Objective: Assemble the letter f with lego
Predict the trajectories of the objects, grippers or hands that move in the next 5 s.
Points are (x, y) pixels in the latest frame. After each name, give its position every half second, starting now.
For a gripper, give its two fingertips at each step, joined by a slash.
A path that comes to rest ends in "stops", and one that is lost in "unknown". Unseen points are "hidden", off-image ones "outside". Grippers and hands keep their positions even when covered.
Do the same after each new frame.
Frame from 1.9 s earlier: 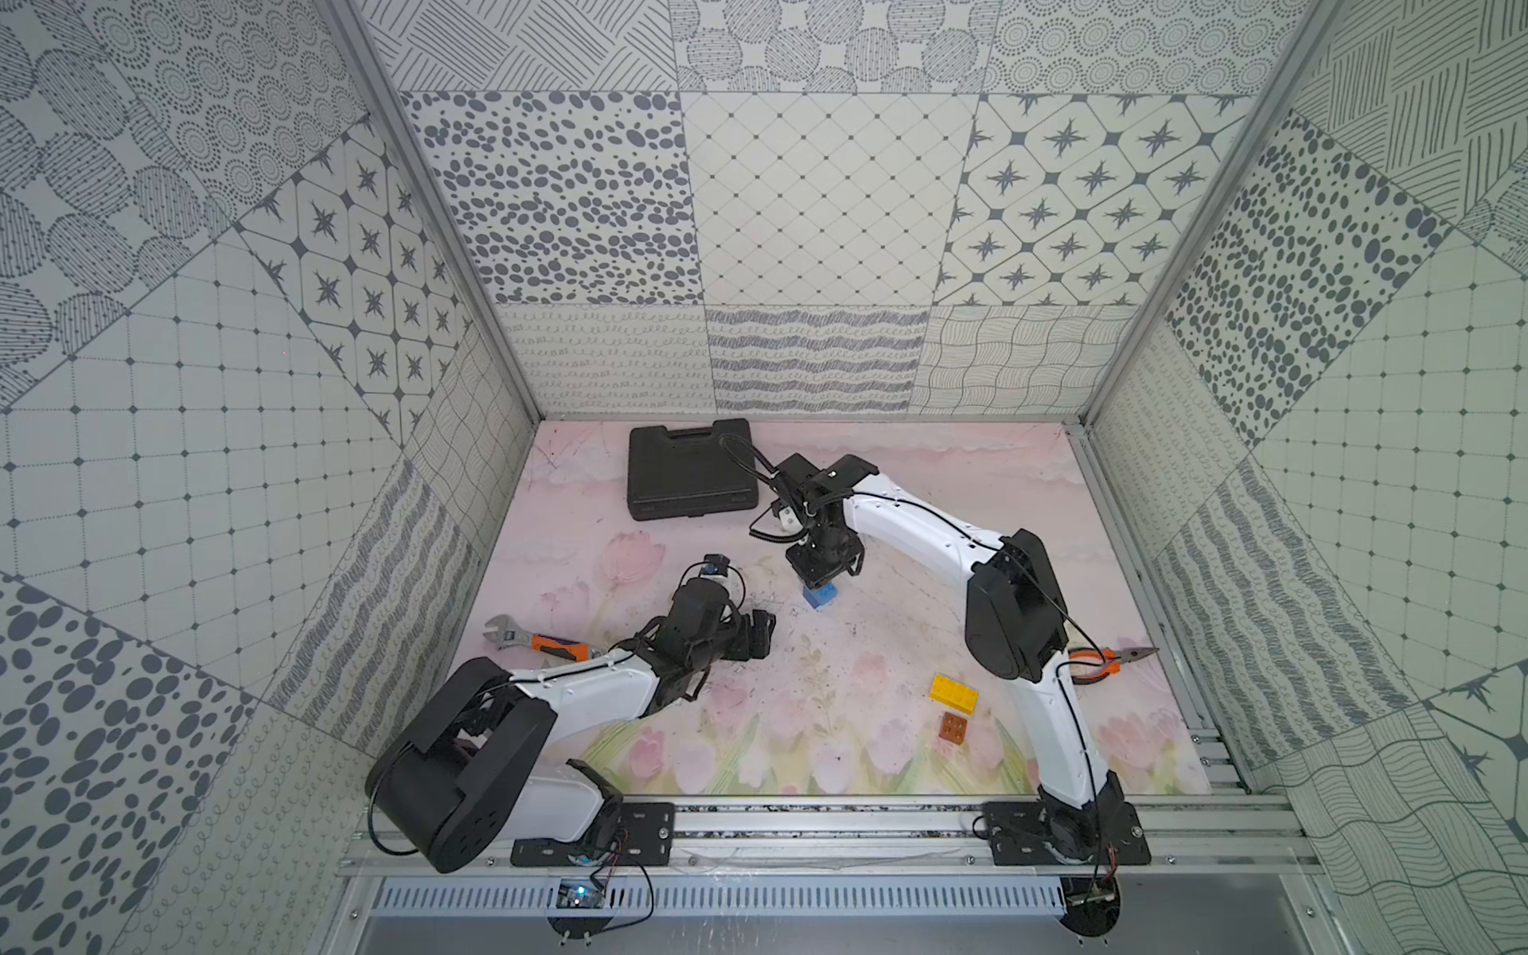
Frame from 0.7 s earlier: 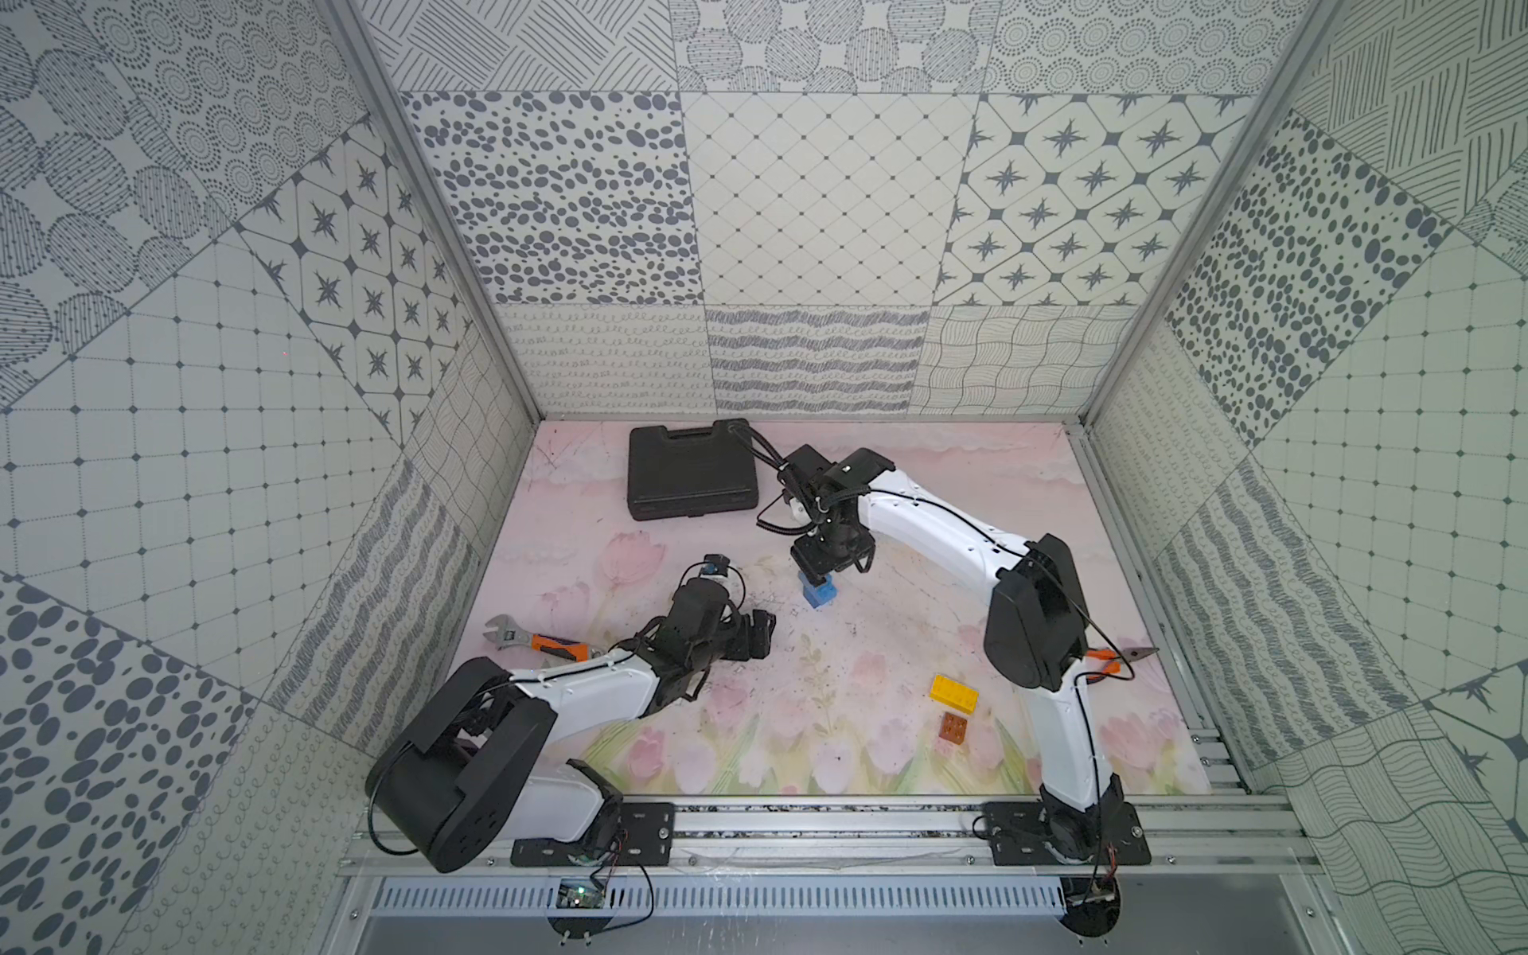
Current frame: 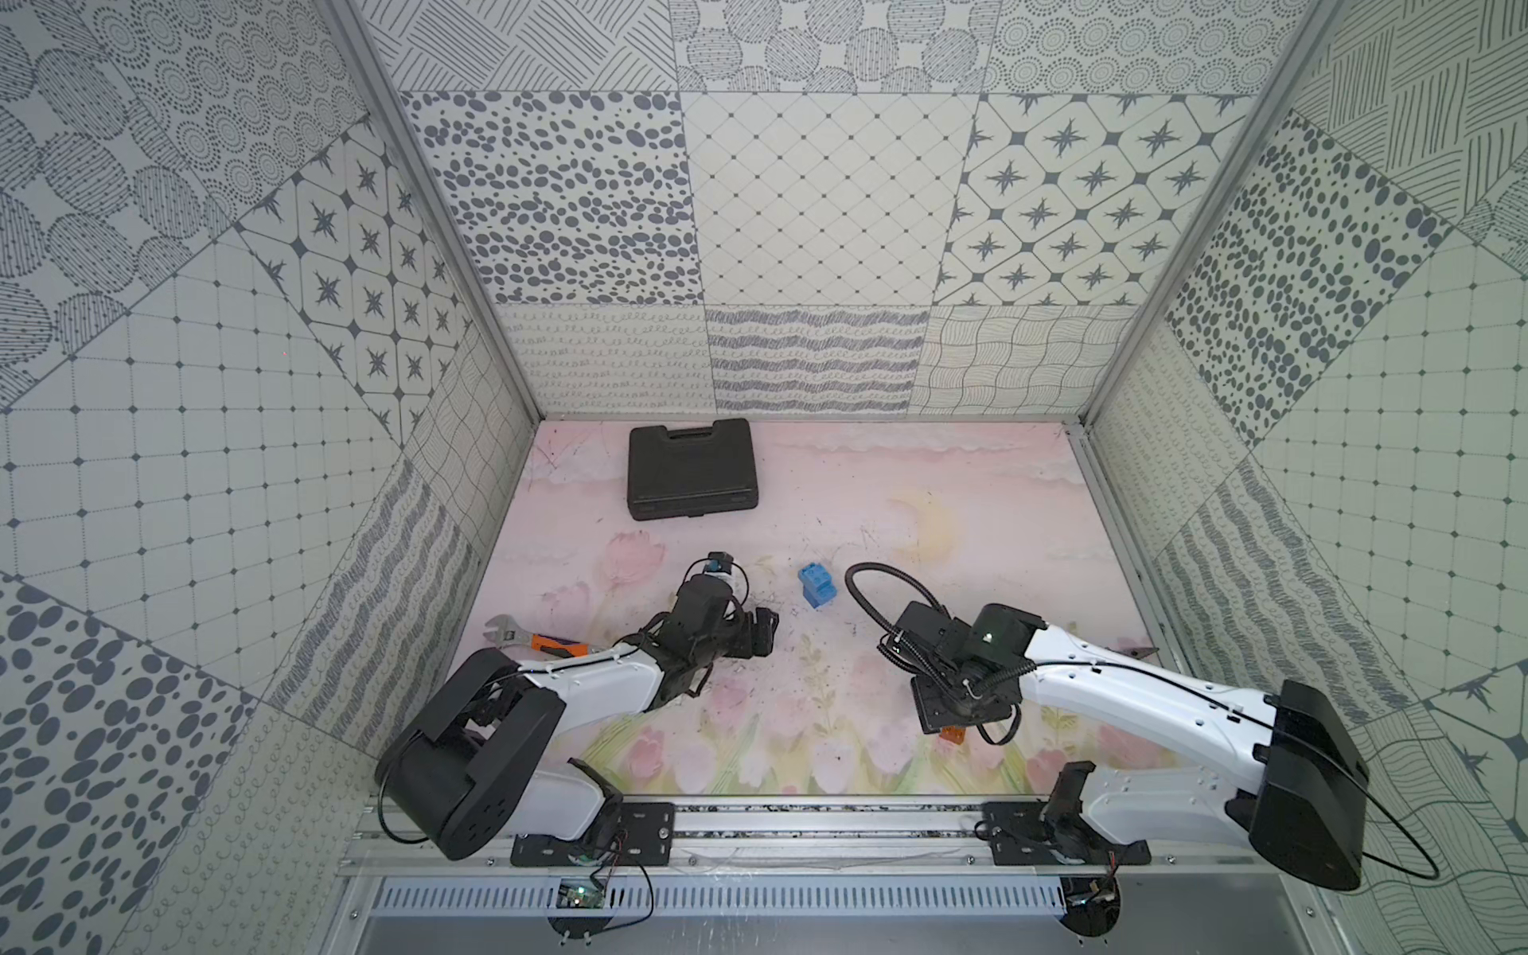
robot's right gripper: (927, 715)/(972, 706) (924, 736)/(968, 734) (924, 730)/(956, 731) (920, 724)/(941, 723) (854, 613)/(873, 608) (814, 566)/(830, 558) (811, 578)/(827, 568) stops

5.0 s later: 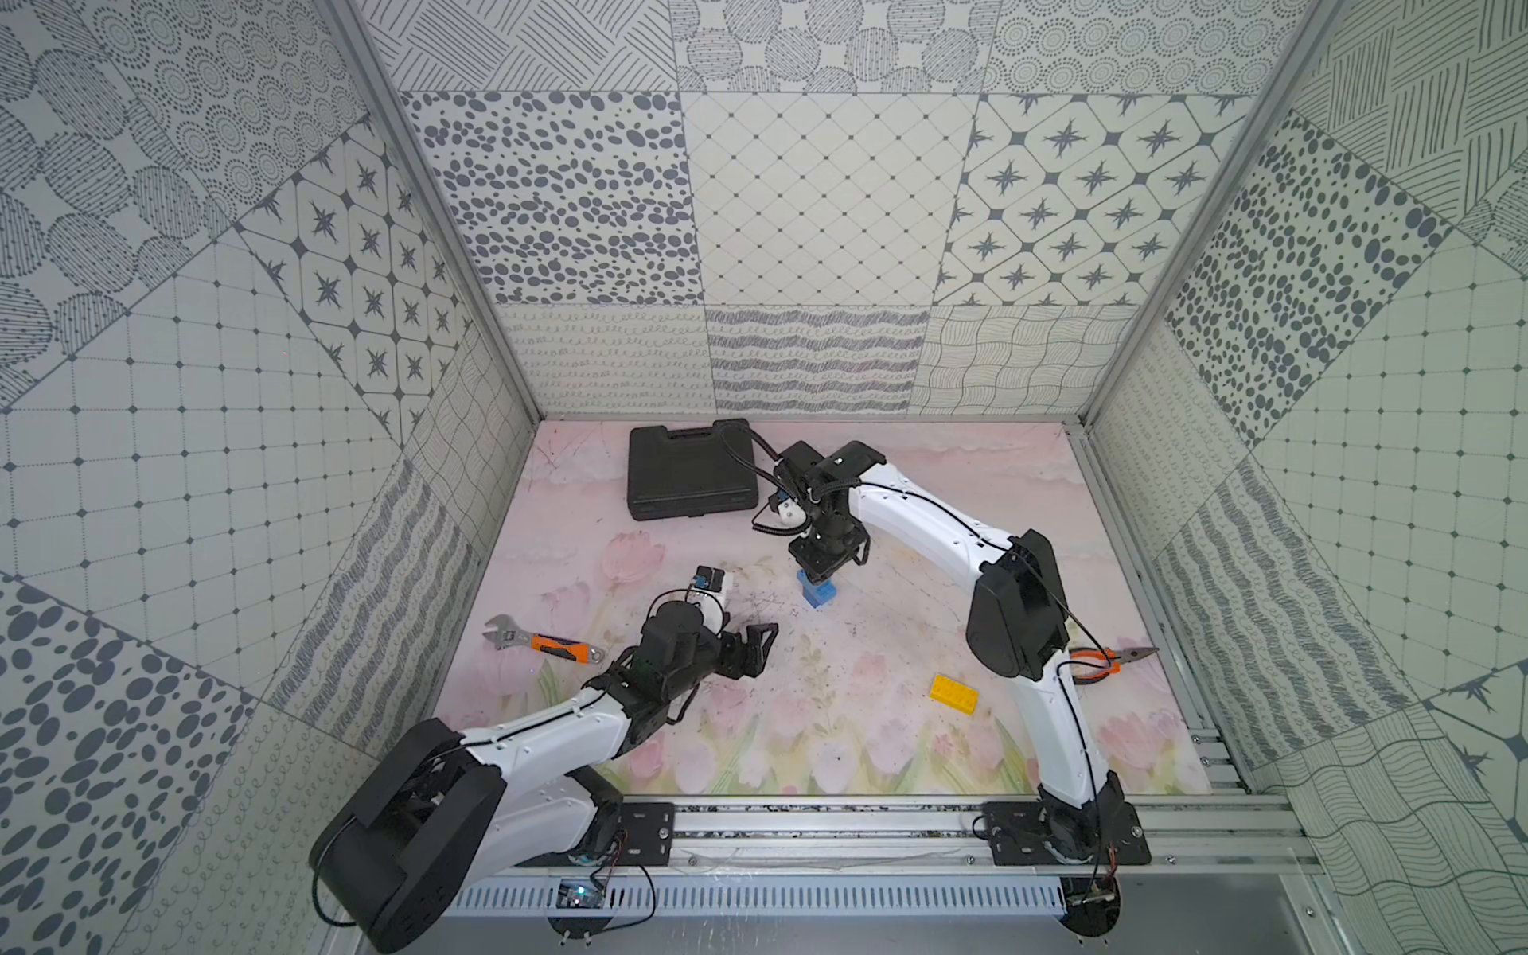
robot's right gripper: (812, 581)/(826, 570) (813, 581)/(827, 570) (813, 582)/(827, 570) (812, 583)/(826, 571) (813, 585)/(827, 574) (819, 596)/(837, 582) (819, 598)/(846, 575) (823, 569)/(856, 545) (911, 662)/(955, 638) (913, 677)/(964, 668) (916, 688)/(963, 685)

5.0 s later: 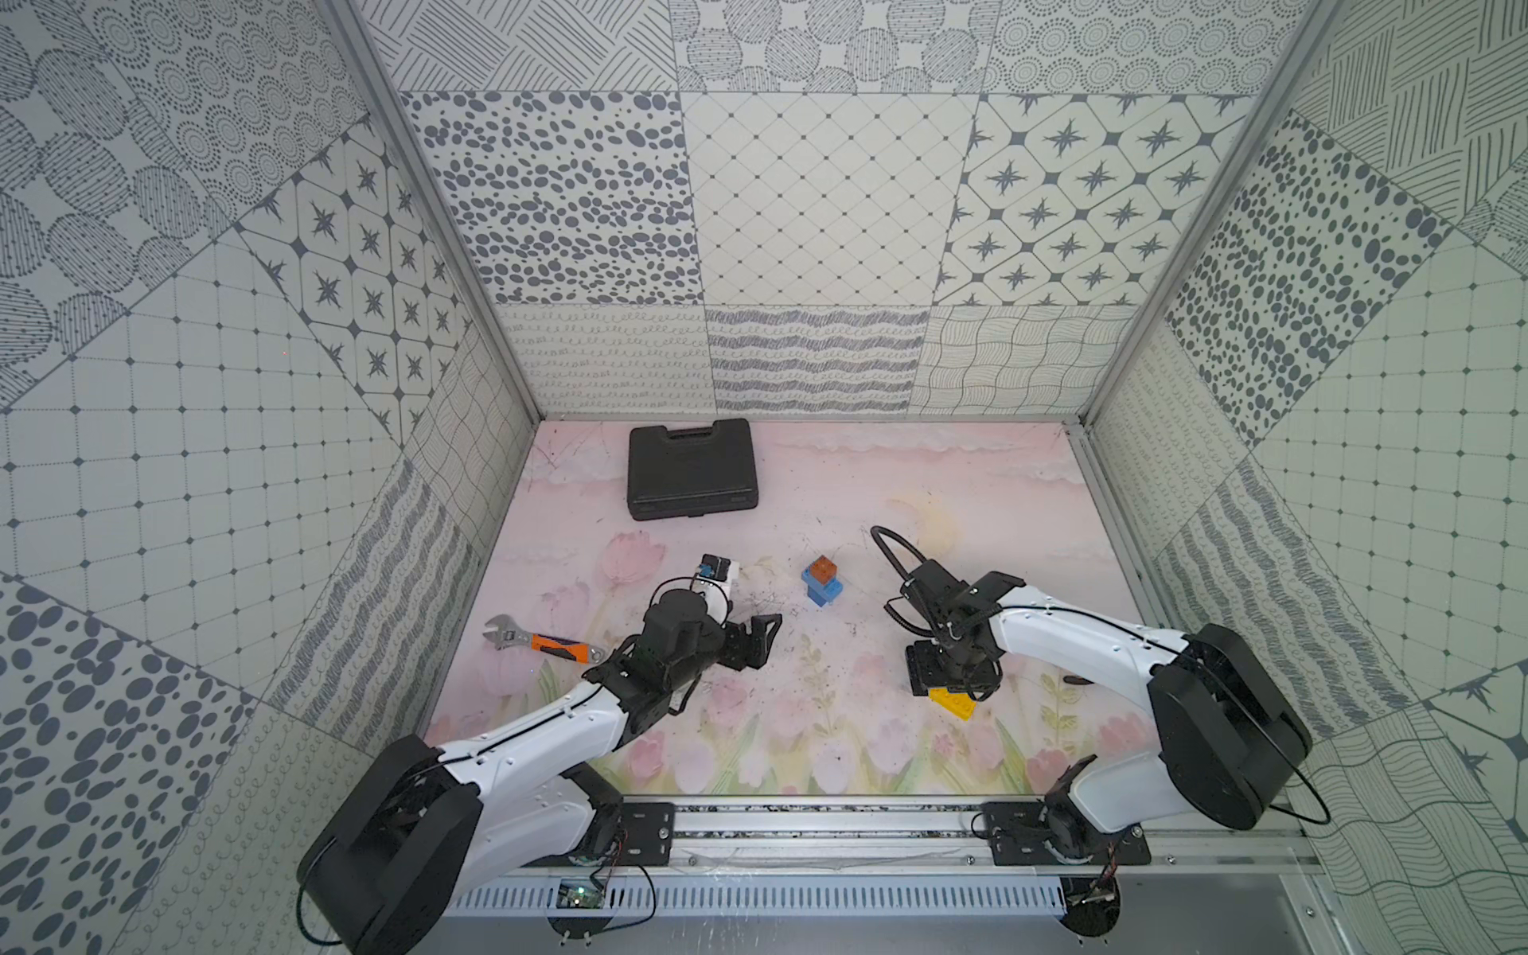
yellow long lego brick: (953, 700) (945, 706) (941, 702) (925, 677) (885, 591) (858, 558) (839, 568) stops
robot's right gripper: (917, 690)/(963, 687) (921, 699)/(950, 698) (922, 699)/(949, 698) (916, 681)/(936, 680) (874, 583)/(891, 577) (846, 550)/(861, 541) (824, 569)/(838, 558) stops

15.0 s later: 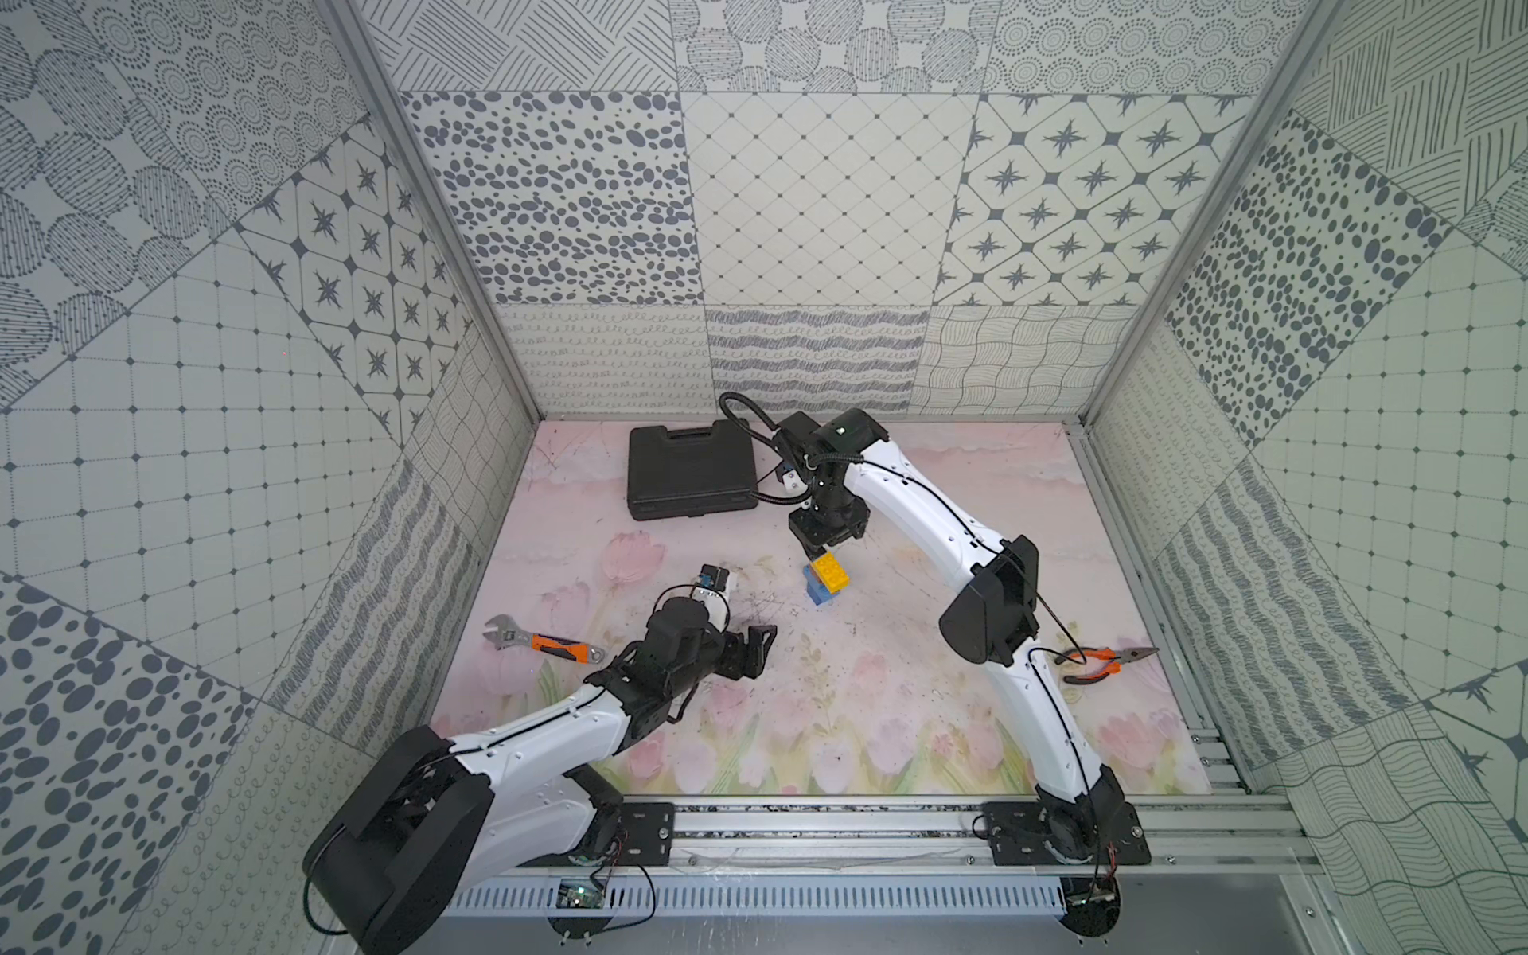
robot's left gripper: (728, 617)/(775, 630) (729, 611)/(776, 625) (728, 609)/(776, 623) (727, 612)/(774, 626) (728, 611)/(775, 624) (729, 605)/(777, 618) (730, 600)/(778, 614) (738, 586)/(788, 597) (745, 582)/(794, 592) (754, 576)/(788, 581) (777, 572)/(788, 574)
robot's right gripper: (810, 557)/(836, 541) (813, 587)/(842, 569) (806, 576)/(828, 562) (814, 572)/(834, 559) (822, 568)/(837, 559) (830, 562)/(842, 557) (824, 577)/(833, 573) (822, 586)/(833, 583) (831, 565)/(847, 562) (867, 578)/(875, 578) (862, 609)/(867, 608)

